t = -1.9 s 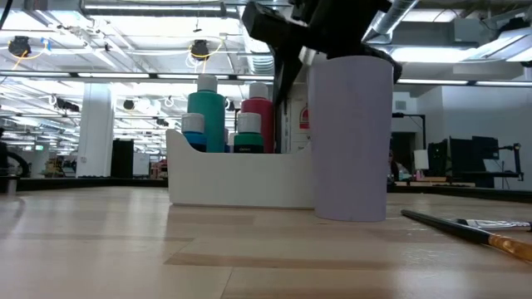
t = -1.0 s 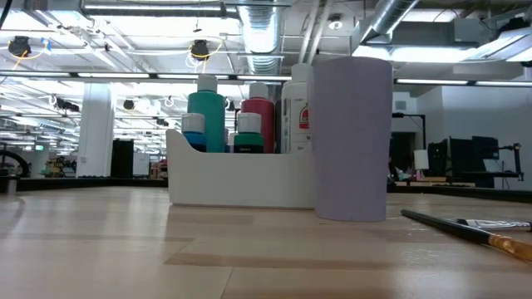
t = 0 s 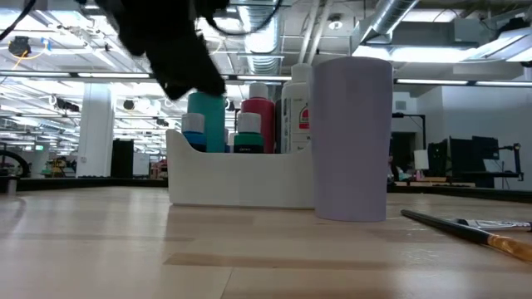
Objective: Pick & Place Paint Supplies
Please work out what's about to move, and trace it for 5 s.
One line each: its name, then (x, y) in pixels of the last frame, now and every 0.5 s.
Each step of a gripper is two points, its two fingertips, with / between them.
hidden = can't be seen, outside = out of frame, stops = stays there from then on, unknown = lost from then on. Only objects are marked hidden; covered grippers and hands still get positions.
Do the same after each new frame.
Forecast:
large teal paint bottle: (206, 139) (207, 139) (209, 141) (213, 146) (218, 150) (216, 152) stops
small blue paint bottle: (194, 157) (195, 157) (197, 157) (204, 158) (214, 159) (214, 159) (208, 159) stops
small green paint bottle: (249, 158) (246, 158) (246, 159) (251, 160) (259, 160) stops
robot's left gripper: (223, 91)/(221, 85) (234, 133)/(234, 133) (235, 164)/(235, 164) (250, 160)/(250, 160) (268, 170)/(268, 170) (276, 154)/(276, 154) (283, 80)/(283, 80) outside outside outside outside
robot's right gripper: outside (486, 53)/(486, 53) (442, 86)/(442, 86) (450, 88)/(450, 88) (450, 87)/(450, 87) (454, 86)/(454, 86) (468, 86)/(468, 86) (481, 2)/(481, 2) outside outside (508, 167)/(491, 177)

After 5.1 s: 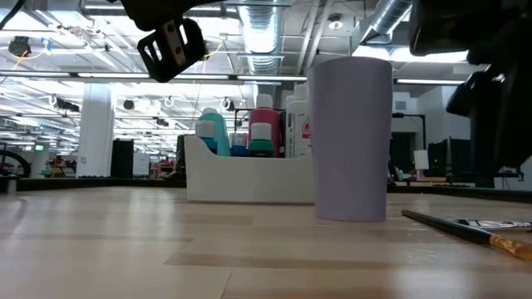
paintbrush with silver ferrule: (511, 226) (511, 226) (514, 228) (518, 230) (522, 233) (525, 234) (521, 232) (525, 234) (503, 176) (435, 60) hidden
robot's left gripper: outside (197, 14)/(197, 13) (197, 12)/(196, 11) (190, 12)/(190, 11) (191, 13)/(191, 12) (191, 15)/(190, 14) (193, 17)/(193, 16) (196, 19)/(195, 18) (214, 32)/(213, 31) (228, 64)/(228, 63) (163, 149)/(163, 148)
robot's right gripper: (495, 169)/(475, 179) (490, 185)/(465, 190) (500, 214)/(477, 215) outside/(510, 254) outside outside outside outside (515, 203)/(515, 203) (329, 32)/(329, 32) outside

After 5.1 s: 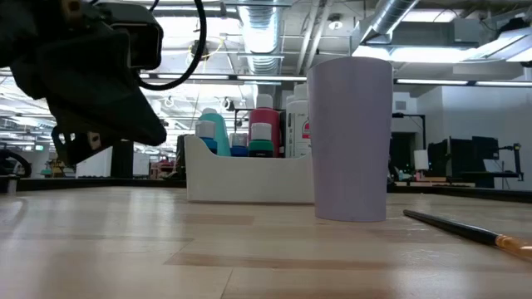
robot's left gripper: (166, 138)/(166, 137) (145, 110)/(145, 109) (152, 40)/(152, 39) (170, 53)/(170, 52) (169, 63)/(169, 62) (172, 64)/(172, 63) (181, 68)/(181, 68) (203, 74)/(203, 74) (143, 32)/(143, 31) (170, 41)/(170, 40) (169, 35)/(169, 34)
robot's right gripper: outside outside (326, 27)/(326, 27) (331, 43)/(333, 48) (328, 22)/(332, 33) outside outside outside outside (495, 84)/(464, 96) outside

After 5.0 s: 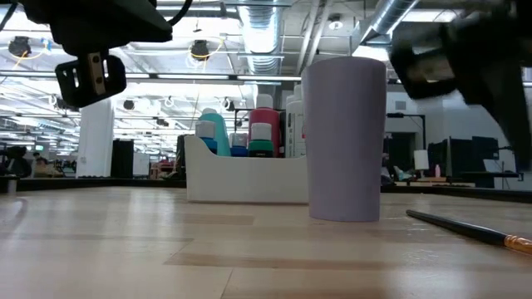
lavender cup: (344, 139) (342, 139) (339, 139) (338, 140) (338, 140) (326, 141) (324, 141) (324, 141) (324, 141) (326, 141) (329, 141)
paintbrush with gold ferrule: (481, 234) (483, 234) (485, 234) (489, 233) hidden (490, 164) (453, 12) hidden (324, 8) (328, 28) (329, 67)
robot's left gripper: (169, 35)/(169, 34) (160, 25)/(160, 24) (166, 26)/(166, 25) (166, 24)/(166, 23) (169, 22)/(169, 21) (171, 23)/(171, 22) (176, 25)/(176, 24) (179, 24)/(179, 23) (183, 9)/(183, 9) (186, 4)/(187, 3) (199, 15)/(199, 14)
robot's right gripper: outside outside/(456, 168) outside outside outside (476, 173)/(476, 173) outside outside outside outside outside

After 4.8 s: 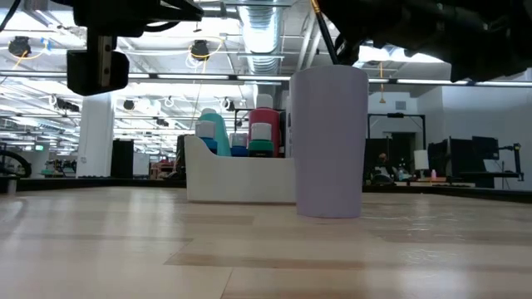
large teal paint bottle: (216, 154) (216, 154) (216, 154) (216, 154) (216, 154) (216, 154) (219, 149) (226, 145) (243, 125) (239, 127) (227, 129)
small green paint bottle: (260, 161) (260, 161) (260, 161) (260, 161) (260, 161) (260, 161) (260, 161) (266, 161) (284, 161) stops
paintbrush with gold ferrule: (330, 46) (329, 98) (330, 113) stops
robot's left gripper: (199, 14)/(199, 14) (201, 17)/(201, 16) (212, 31)/(212, 31) (180, 88)/(180, 88) (184, 120)/(189, 105) (212, 118)/(221, 90) (220, 121)/(227, 99) (223, 113)/(226, 99) (236, 88)/(238, 75) (242, 87)/(246, 77) (235, 84)/(240, 76)
robot's right gripper: outside outside/(297, 5) outside outside outside outside stops

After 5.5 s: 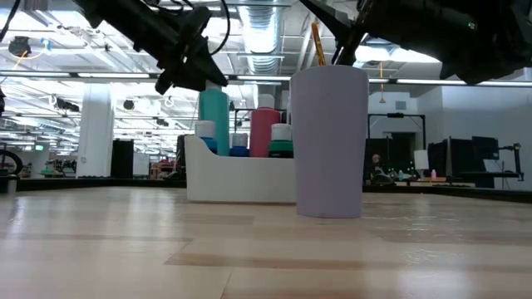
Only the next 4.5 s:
large teal paint bottle: (214, 130) (215, 138) (215, 145) stops
robot's left gripper: (221, 91)/(226, 85) (222, 106)/(227, 101) (221, 106)/(228, 100) (223, 106)/(236, 90) (222, 71)/(236, 50) (222, 23)/outside (227, 7)/(228, 1) (228, 7)/(228, 7) (235, 11)/(235, 11) (240, 9)/(240, 9)
robot's right gripper: outside outside outside/(296, 2) outside/(295, 7) outside outside outside outside outside (422, 48)/(422, 48)

